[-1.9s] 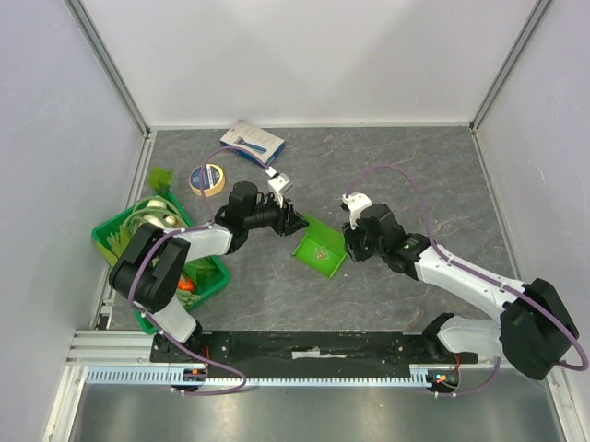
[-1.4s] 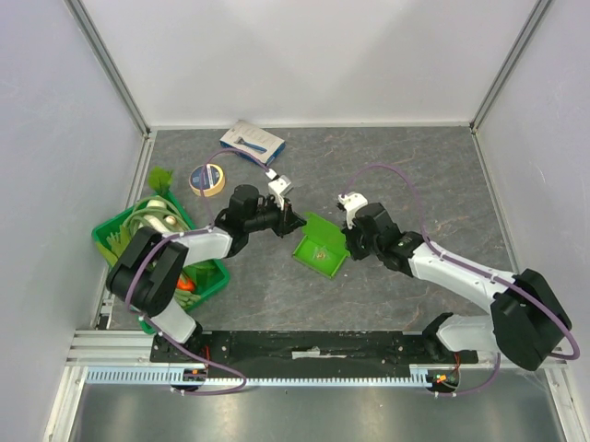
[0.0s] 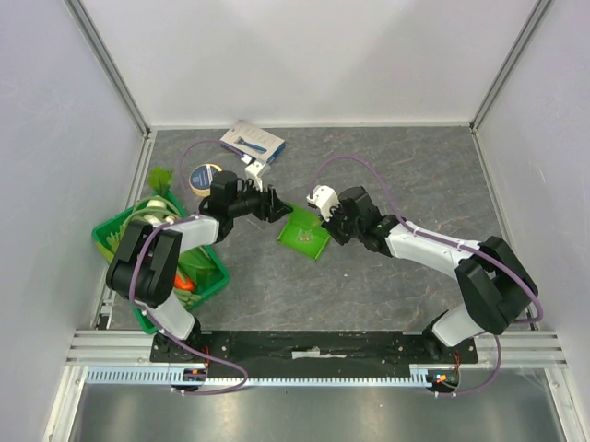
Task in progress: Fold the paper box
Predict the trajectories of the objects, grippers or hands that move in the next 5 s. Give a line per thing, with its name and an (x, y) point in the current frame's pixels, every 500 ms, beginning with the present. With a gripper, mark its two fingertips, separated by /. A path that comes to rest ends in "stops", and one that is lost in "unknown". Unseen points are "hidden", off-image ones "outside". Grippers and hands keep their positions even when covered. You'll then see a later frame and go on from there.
green paper box: (305, 231) (305, 231) (306, 230) (313, 230) (316, 226) (318, 225) (318, 224) (318, 223) stops
robot's left gripper: (281, 202)/(291, 209) (290, 202)/(293, 205) (291, 210)/(293, 213) (297, 215)/(297, 215) (295, 216)/(295, 216) (296, 216)/(296, 216) (296, 218)/(296, 218) (296, 219)/(296, 219) (298, 220)/(298, 220) (297, 220)/(297, 220) (291, 211)/(295, 215)
robot's right gripper: (327, 230)/(327, 230) (328, 230)/(328, 230) (329, 229)/(329, 229) (335, 226)/(340, 222) (342, 225)/(349, 220) (346, 211)/(355, 205) (342, 210)/(343, 209) (339, 211)/(347, 203) (337, 209)/(344, 201) (336, 204)/(336, 203) (339, 204)/(339, 204)

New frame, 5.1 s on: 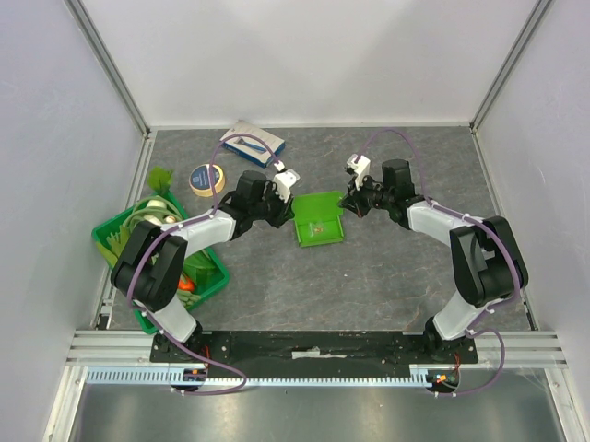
green paper box: (318, 218) (314, 218) (319, 220) (319, 224) (319, 228) (320, 232) (323, 238) (325, 243) (328, 247) (324, 244) (323, 242)
robot's left gripper: (292, 213)/(294, 215) (294, 209)/(294, 209) (300, 207)/(300, 207) (302, 213)/(302, 213) (302, 219)/(302, 219) (304, 222)/(304, 222) (306, 228)/(306, 228) (307, 232)/(307, 232) (308, 240)/(308, 240) (300, 240)/(300, 240) (298, 239)/(298, 239)
robot's right gripper: (339, 204)/(339, 204) (338, 210)/(338, 210) (345, 211)/(345, 211) (346, 215)/(346, 215) (345, 220)/(345, 220) (346, 226)/(346, 226) (349, 233)/(349, 233) (350, 238)/(350, 238) (353, 249)/(355, 249) (350, 266)/(372, 266) (347, 221)/(376, 225)

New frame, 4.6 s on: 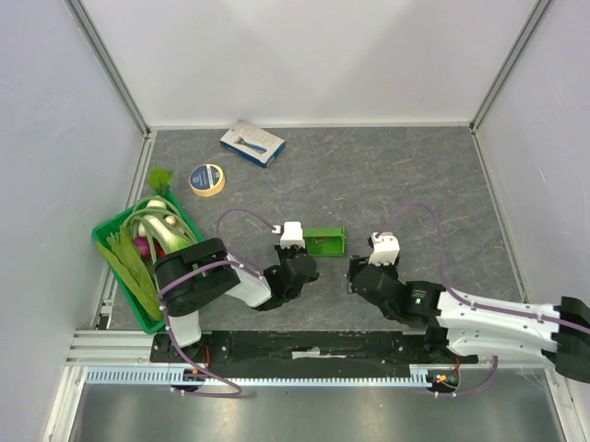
green paper box: (323, 242) (324, 241) (324, 242) (320, 240) (314, 263) (313, 269) (320, 271) (327, 273) stops
robot's left gripper: (299, 239)/(299, 239) (298, 239)/(298, 239) (297, 239)/(297, 239) (289, 248)/(305, 249) (290, 279)/(309, 288) (300, 296)/(309, 306) (318, 262)/(318, 262) (322, 279)/(322, 279) (323, 278)/(323, 278) (312, 266)/(322, 272) (299, 257)/(312, 263)
robot's right gripper: (348, 272)/(373, 270) (333, 215)/(362, 216) (324, 233)/(349, 230) (318, 233)/(344, 229) (317, 241)/(342, 236) (317, 247)/(343, 241) (324, 247)/(350, 242) (333, 245)/(361, 242) (332, 254)/(353, 249) stops

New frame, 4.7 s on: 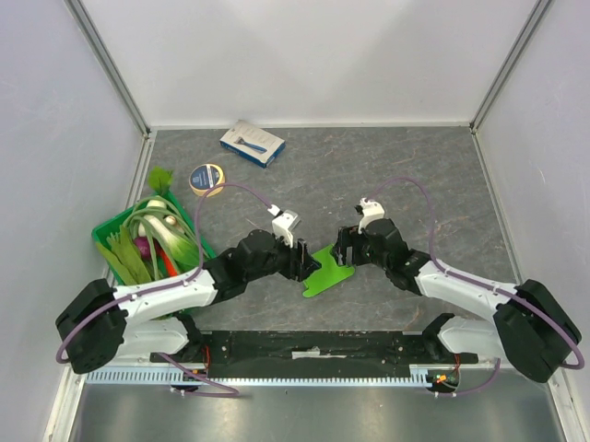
green paper box: (327, 270) (327, 270) (326, 271) (325, 270) (324, 270) (324, 270) (318, 268) (324, 265) (324, 262) (320, 262) (319, 261)
robot's left gripper: (307, 257)/(319, 263) (300, 259)/(313, 264) (298, 250)/(311, 255) (239, 234)/(257, 232) (230, 245)/(247, 242) (227, 246)/(244, 243) (227, 245)/(244, 243) (232, 244)/(250, 241) (248, 256)/(265, 253) (253, 268)/(267, 265) (265, 267)/(279, 266)
robot's right gripper: (331, 251)/(353, 246) (338, 260)/(354, 257) (328, 265)/(348, 254) (315, 309)/(319, 286) (333, 305)/(327, 289) (332, 287)/(330, 282) (326, 277)/(326, 277) (324, 262)/(324, 262) (326, 259)/(326, 259) (318, 253)/(318, 253) (317, 250)/(318, 243)

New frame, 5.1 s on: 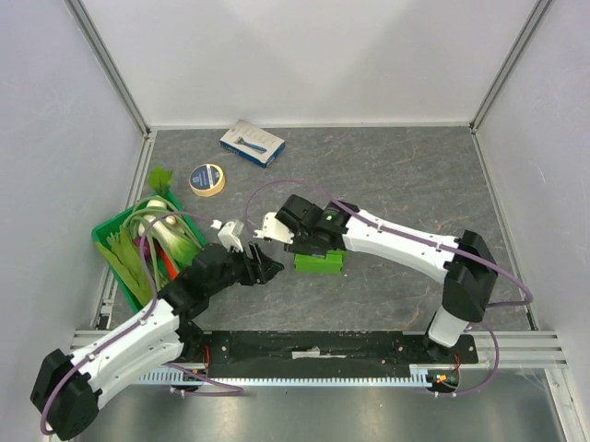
robot's left gripper: (267, 265)/(281, 265) (278, 239)/(293, 244) (286, 245)/(294, 251) (285, 251)/(294, 258) (289, 247)/(296, 254) (291, 249)/(296, 254) (291, 251)/(294, 254) (293, 252)/(293, 252) stops
robot's right gripper: (317, 248)/(319, 235) (353, 240)/(363, 233) (350, 250)/(357, 246) (347, 251)/(352, 248) (342, 254)/(347, 251) (342, 254)/(346, 251) (343, 255)/(346, 253) (342, 256)/(342, 256) stops

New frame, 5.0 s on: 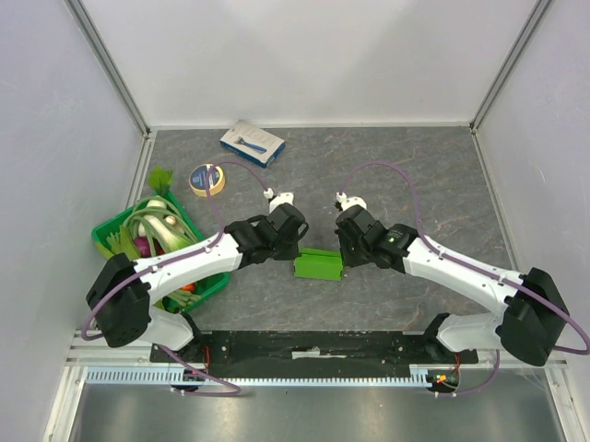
robot's left gripper: (296, 251)/(296, 251) (295, 253)/(295, 253) (295, 253)/(295, 253) (295, 254)/(295, 254) (295, 255)/(295, 255) (296, 258)/(296, 258) (295, 260)/(295, 260) (297, 261)/(297, 261) (298, 261)/(298, 261) (298, 262)/(298, 262) (296, 267)/(296, 267)
robot's right gripper: (342, 259)/(342, 259) (342, 260)/(342, 260) (341, 260)/(341, 260) (341, 259)/(341, 259) (342, 260)/(342, 260) (342, 261)/(342, 261) (340, 265)/(341, 265) (331, 251)/(358, 253) (327, 254)/(353, 254) (325, 257)/(352, 256) (324, 260)/(348, 259)

